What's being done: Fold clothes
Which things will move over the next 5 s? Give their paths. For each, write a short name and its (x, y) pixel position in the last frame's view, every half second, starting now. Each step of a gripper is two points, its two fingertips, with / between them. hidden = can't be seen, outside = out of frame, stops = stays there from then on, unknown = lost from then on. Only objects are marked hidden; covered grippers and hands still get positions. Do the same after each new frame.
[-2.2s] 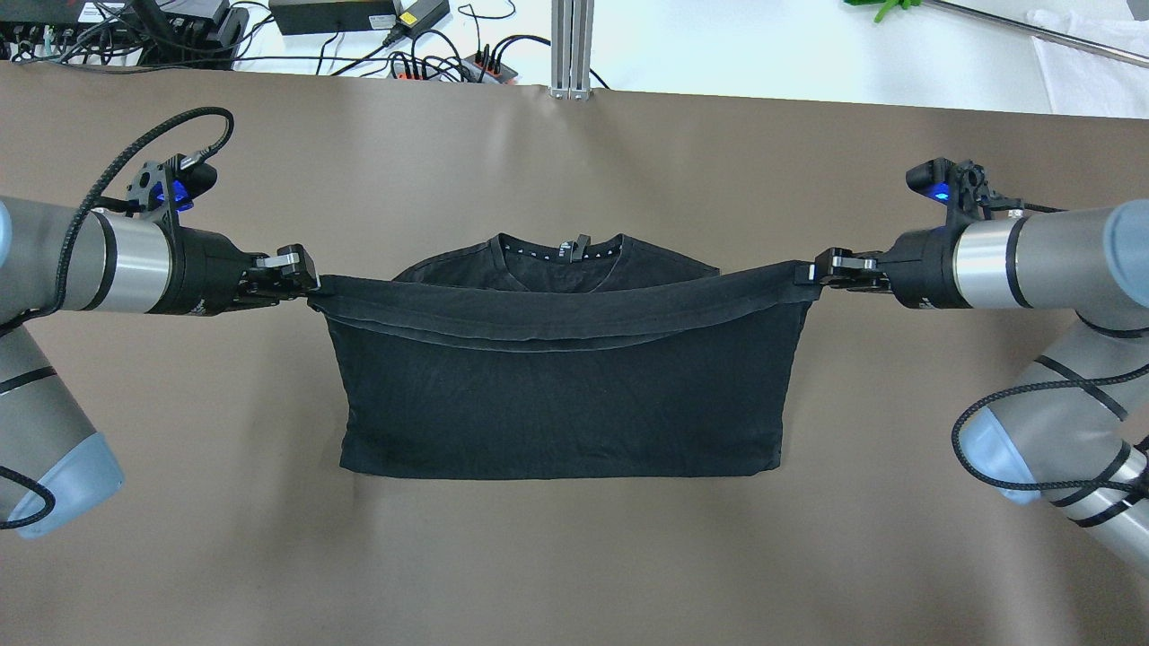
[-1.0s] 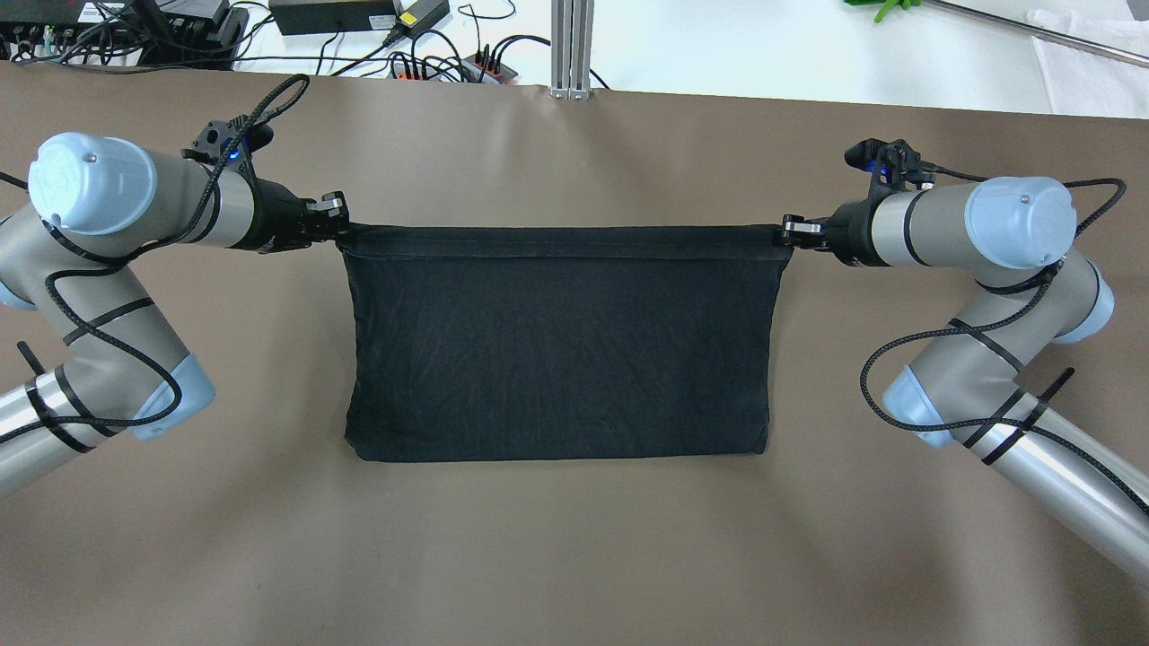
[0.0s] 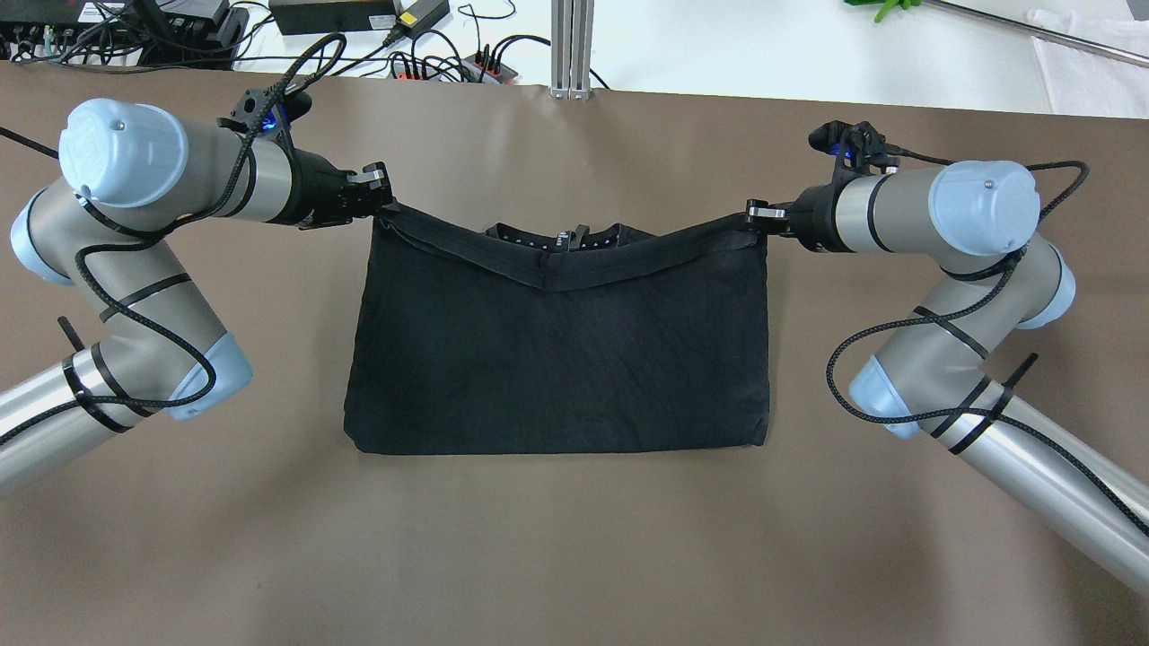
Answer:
black T-shirt: (562, 339) (560, 345) (560, 346) (560, 346) (560, 346) (560, 346) (559, 346) (555, 358) (551, 420) (564, 486) (571, 502)
robot's left gripper: (393, 208)/(396, 206) (363, 209)/(403, 191) (348, 196)/(404, 173) (347, 189)/(404, 164) (347, 185)/(403, 161) (345, 186)/(402, 162) (344, 188)/(401, 164) (342, 187)/(399, 163) (335, 185)/(391, 161) (324, 191)/(379, 167) (327, 201)/(382, 177)
robot's right gripper: (740, 223)/(744, 224) (727, 222)/(767, 230) (745, 284)/(797, 300) (740, 364)/(793, 386) (728, 400)/(781, 424) (724, 417)/(774, 439) (733, 428)/(756, 437) (727, 441)/(729, 442) (689, 549)/(691, 550) outside (641, 587)/(703, 605)

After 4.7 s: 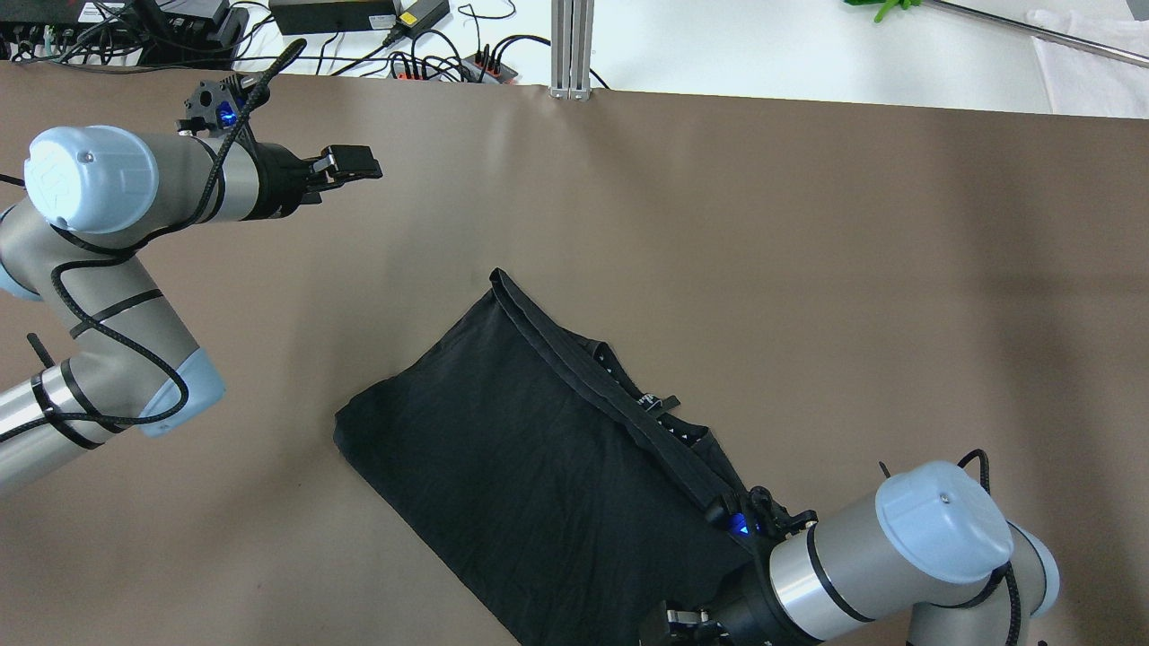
black T-shirt: (571, 502) (571, 502) (571, 502) (571, 502) (571, 502) (571, 502) (571, 502) (572, 501) (576, 485) (572, 447) (570, 406)
robot's left gripper: (323, 194)/(378, 170) (337, 217)/(393, 194) (353, 302)/(408, 281) (318, 368)/(374, 348) (338, 418)/(394, 400) (340, 430)/(394, 414) (354, 428)/(392, 416) (384, 424)/(386, 423) (393, 368)/(396, 367) (430, 286)/(432, 285) (497, 204)/(499, 203)
robot's right gripper: outside (656, 542)/(717, 564) (717, 426)/(776, 445) (744, 386)/(806, 399) stops

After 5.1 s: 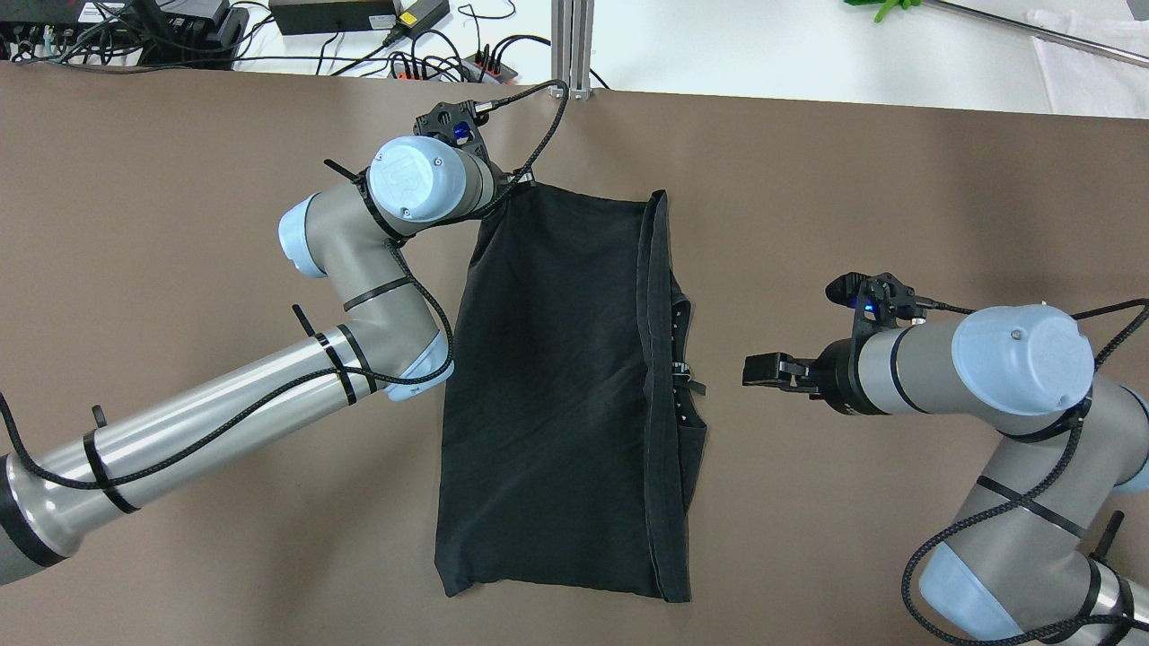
robot's left gripper: (505, 193)/(508, 192) (483, 177)/(509, 170) (467, 156)/(524, 138) (478, 153)/(536, 134) (476, 152)/(535, 133) (467, 154)/(525, 134) (463, 155)/(522, 136) stops
robot's right gripper: (747, 378)/(808, 391) (744, 380)/(805, 393) (741, 375)/(804, 384) (727, 372)/(791, 374) (652, 481)/(717, 465) (641, 548)/(704, 523) (645, 574)/(705, 545) (643, 591)/(695, 564) (643, 597)/(687, 574) (664, 580)/(668, 578) (678, 549)/(679, 548)

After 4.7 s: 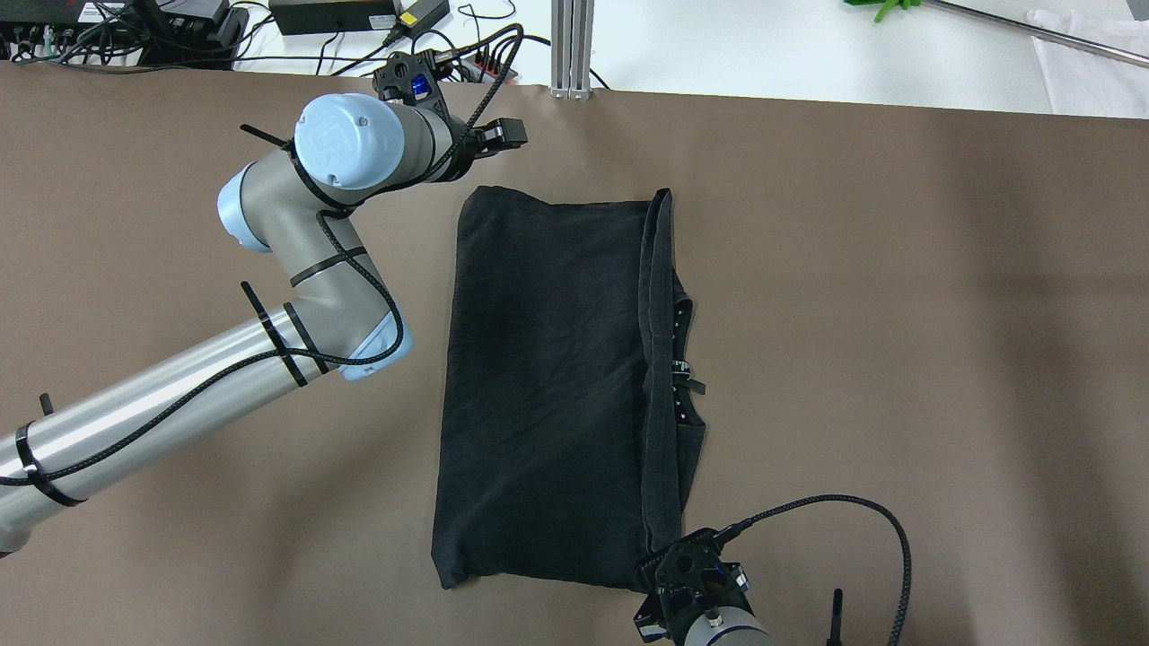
black T-shirt: (564, 393) (565, 396) (565, 400) (580, 411) (582, 413) stops
robot's left gripper: (458, 160)/(516, 140) (457, 157)/(515, 138) (452, 153)/(511, 134) (446, 147)/(504, 129) (446, 146)/(504, 129) (451, 144)/(510, 126) (444, 131)/(503, 111) stops
robot's right gripper: (669, 573)/(671, 573) (682, 540)/(684, 539) (690, 586)/(692, 586) (737, 599)/(739, 600) (741, 559)/(769, 568) (715, 473)/(775, 496) (681, 390)/(743, 403) (657, 356)/(718, 360) (652, 356)/(710, 359) (661, 353)/(720, 352) (692, 338)/(751, 335)

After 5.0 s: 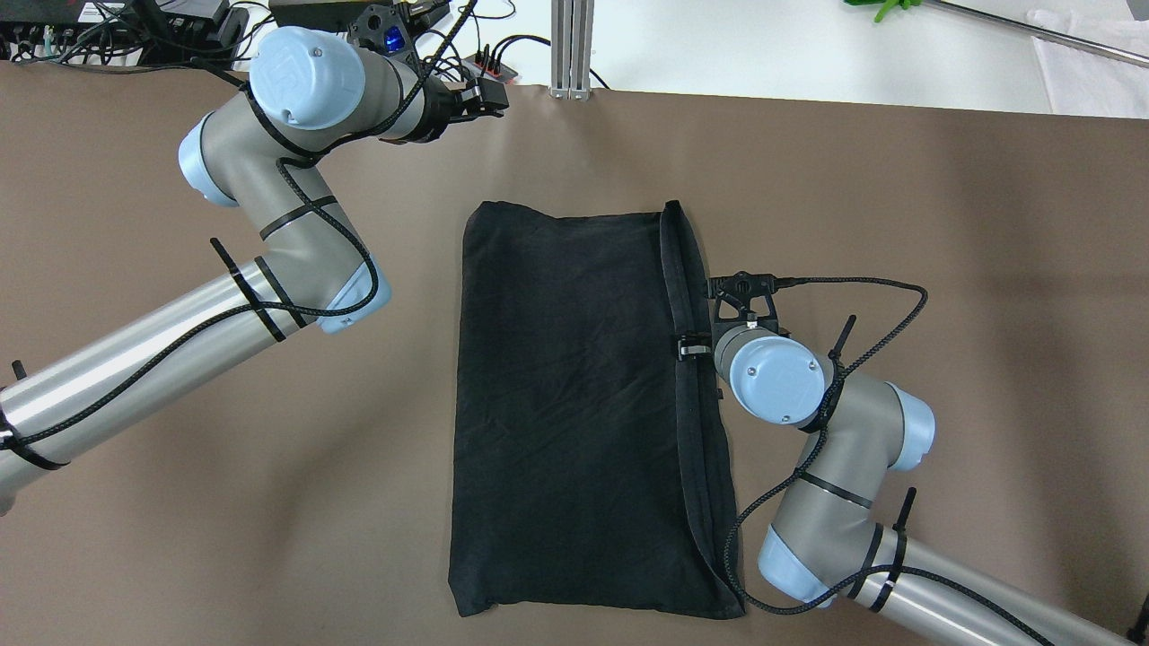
robot's right gripper: (693, 338)/(752, 334) (741, 316)/(798, 310) (698, 284)/(756, 284) (665, 299)/(722, 301) (681, 315)/(737, 315) (711, 331)/(768, 328) (711, 332)/(769, 327) (677, 336)/(737, 340) (638, 397)/(695, 411) (647, 456)/(703, 468) (668, 457)/(723, 469)

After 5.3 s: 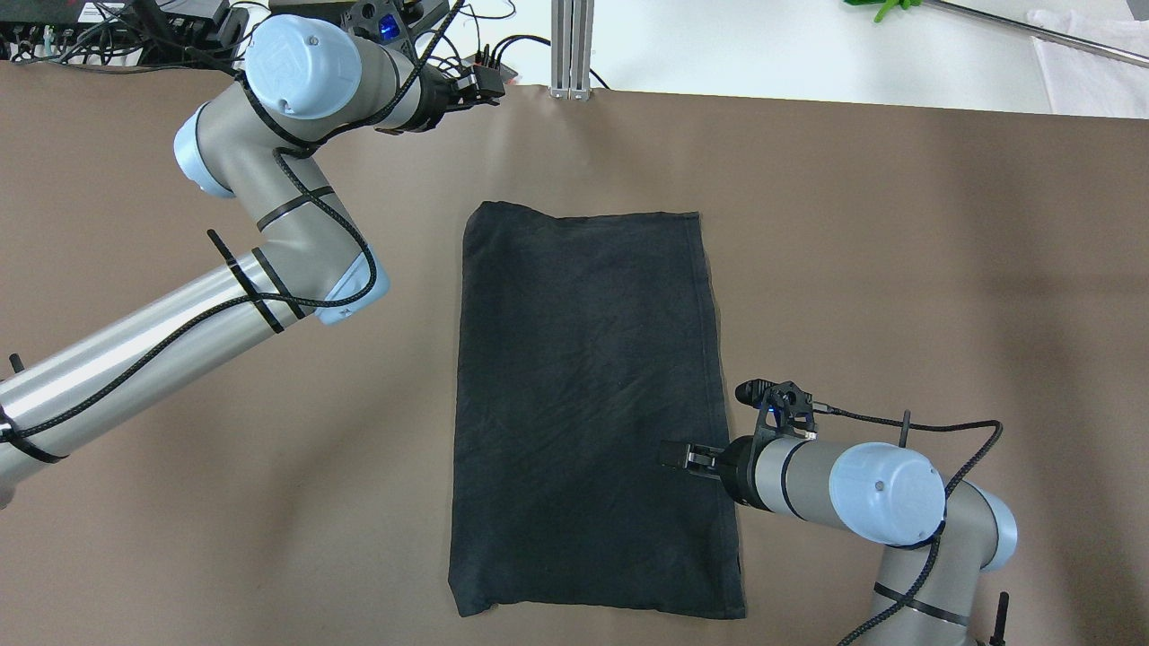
robot's left gripper: (436, 119)/(495, 98) (437, 119)/(496, 97) (436, 118)/(495, 96) (436, 118)/(495, 96) (434, 120)/(493, 98) (434, 122)/(493, 100) (440, 128)/(500, 105) (445, 241)/(499, 201) (424, 380)/(475, 340) (421, 501)/(468, 463) (418, 545)/(465, 511)
robot's right gripper: (662, 454)/(718, 468) (652, 452)/(704, 480) (663, 489)/(713, 520) (658, 526)/(708, 554) (639, 535)/(683, 560) (640, 527)/(648, 532) (645, 512)/(649, 514) (645, 506)/(649, 509) stops

